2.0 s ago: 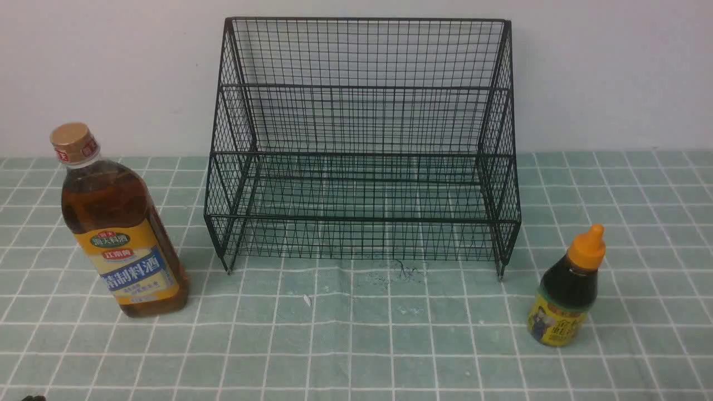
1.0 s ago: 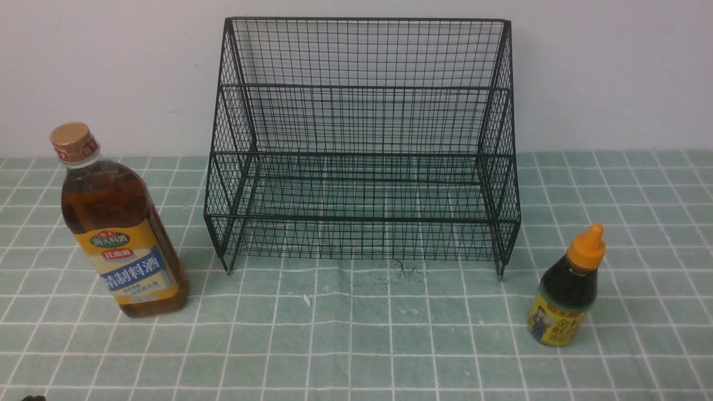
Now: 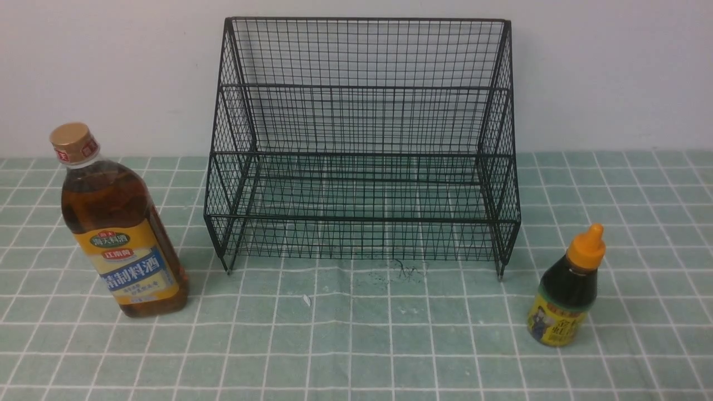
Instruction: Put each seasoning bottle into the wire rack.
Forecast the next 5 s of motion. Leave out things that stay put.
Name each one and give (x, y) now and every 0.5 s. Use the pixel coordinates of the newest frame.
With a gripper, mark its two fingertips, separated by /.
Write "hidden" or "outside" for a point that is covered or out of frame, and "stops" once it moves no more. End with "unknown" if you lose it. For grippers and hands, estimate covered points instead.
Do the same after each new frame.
large amber cooking wine bottle: (119, 226) (119, 226) (120, 227) (123, 228) (102, 102) (198, 48) (232, 61) (243, 85) (254, 109) (262, 118) (273, 118)
robot's left gripper: outside outside/(33, 70) (64, 109)/(124, 103) (97, 126)/(129, 126) outside outside outside outside (254, 12)/(280, 16) (246, 25)/(277, 27) outside

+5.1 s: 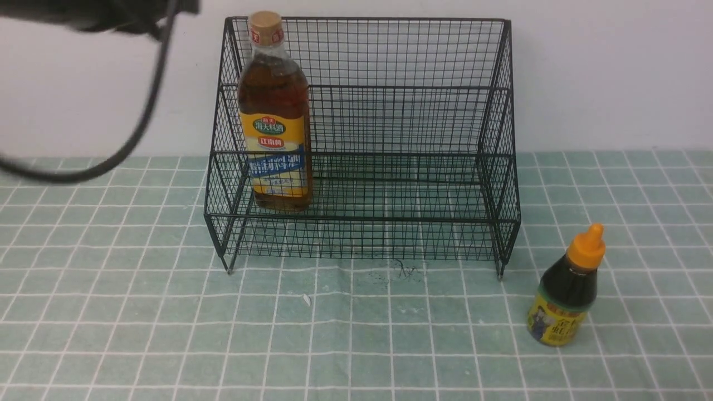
robot's left gripper: (147, 5)/(160, 7) outside outside outside outside stops
robot's right gripper: outside outside outside outside outside outside outside outside outside (654, 221)/(658, 221) (576, 255)/(629, 242)

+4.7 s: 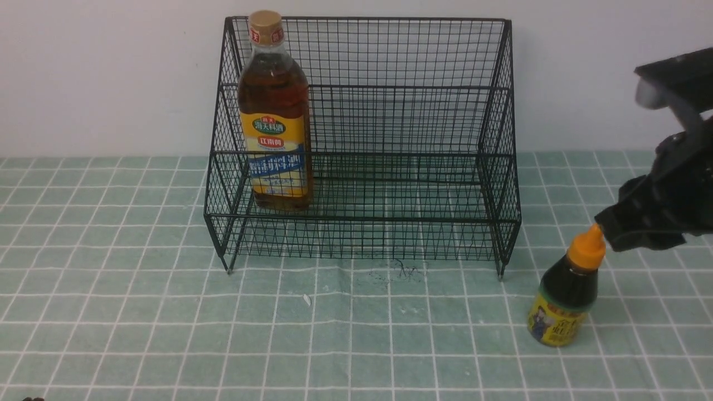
small dark sauce bottle with orange cap: (567, 290) (567, 290) (580, 255) (507, 123) (492, 170) (483, 193) stops
robot's right gripper: (618, 243)/(639, 236) (562, 270)/(612, 258) (586, 237)/(616, 229) (523, 93)/(551, 88) (492, 150)/(516, 144) (465, 182)/(496, 168) (472, 97)/(514, 83) outside outside outside outside

